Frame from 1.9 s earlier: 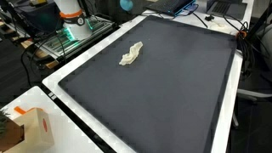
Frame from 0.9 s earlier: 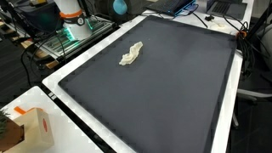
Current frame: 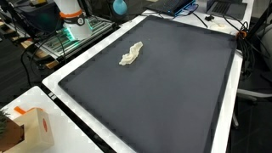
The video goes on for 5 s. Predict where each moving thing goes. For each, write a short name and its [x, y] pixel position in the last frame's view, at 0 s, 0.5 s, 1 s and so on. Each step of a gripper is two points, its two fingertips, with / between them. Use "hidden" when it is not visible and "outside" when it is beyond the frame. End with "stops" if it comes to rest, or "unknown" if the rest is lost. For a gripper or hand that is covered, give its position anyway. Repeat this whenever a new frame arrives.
teal measuring scoop: [119, 2] [119, 2] [119, 2] [120, 2] [126, 2] [132, 4] [136, 13] [135, 24] [132, 31] [130, 40] [129, 44]
gripper: outside outside outside outside outside [128, 2]/outside [130, 18]/[130, 5] [127, 28]/[128, 16] [124, 35]/[125, 24] [121, 44]/[124, 33] [120, 49]/[124, 40]

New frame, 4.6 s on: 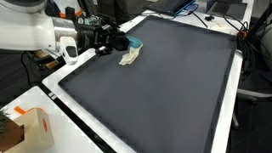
teal measuring scoop: [130, 41] [129, 44] [128, 47] [125, 43] [121, 40] [114, 41] [107, 45] [100, 51] [96, 54] [96, 57] [100, 58]
gripper: [121, 45]/[124, 35] [120, 50]/[124, 40] [119, 47]/[125, 38] [115, 41]/[123, 33] [114, 34]/[124, 27] [109, 32]/[120, 29] [102, 34]/[114, 34] [97, 39]/[109, 42] [97, 42]/[108, 46] [98, 45]/[108, 49] [104, 46]/[112, 50]

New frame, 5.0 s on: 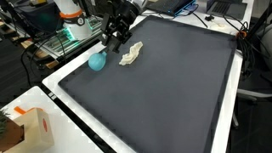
teal measuring scoop: [100, 58] [109, 55] [117, 52] [127, 48] [130, 42] [130, 32] [131, 24] [128, 18] [125, 13] [124, 12] [125, 15]
gripper: [104, 46]/[112, 50] [113, 44]/[119, 48] [122, 40]/[127, 44] [130, 37]/[134, 40] [132, 29]/[135, 31] [129, 19]/[134, 20] [129, 12]/[133, 11] [125, 8]/[130, 5] [119, 3]/outside [119, 2]/outside [120, 5]/[125, 0]

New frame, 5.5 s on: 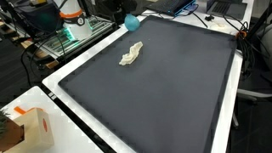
teal measuring scoop: [130, 19] [132, 18] [122, 28] [118, 42] [121, 52] [124, 56] [125, 58] stops
gripper: [125, 15]/[127, 6] [126, 17]/[127, 6] [113, 29]/[115, 18] [109, 43]/[111, 33] [112, 54]/[117, 45] [115, 59]/[120, 51] [116, 60]/[121, 52] [114, 62]/[118, 56] [114, 62]/[118, 55] [114, 63]/[117, 56] [114, 64]/[117, 56]

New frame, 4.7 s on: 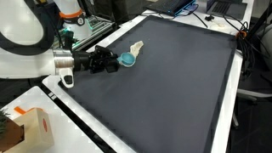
teal measuring scoop: [123, 59] [124, 59] [123, 58] [124, 56] [124, 46] [125, 34] [119, 24] [117, 16] [115, 10] [115, 9] [114, 12]
gripper: [113, 63]/[117, 56] [114, 63]/[118, 55] [115, 62]/[119, 54] [115, 58]/[120, 50] [116, 47]/[121, 37] [117, 29]/[123, 21] [111, 14]/[120, 8] [109, 4]/outside outside outside outside

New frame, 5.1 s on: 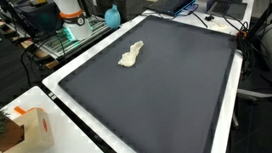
teal measuring scoop: [113, 13] [113, 21] [109, 29] [110, 33] [115, 38] [120, 42] [128, 43] [135, 45] [141, 43] [146, 38] [150, 35]
gripper: outside [112, 5]/[122, 10] [111, 13]/[121, 20] [114, 19]/[123, 27] [119, 26]/[126, 33] [124, 30]/[131, 37] [130, 30]/[135, 37] [138, 32]/[141, 38] [146, 33]/[147, 38] [151, 27]/[151, 32] [151, 20]/[151, 22]

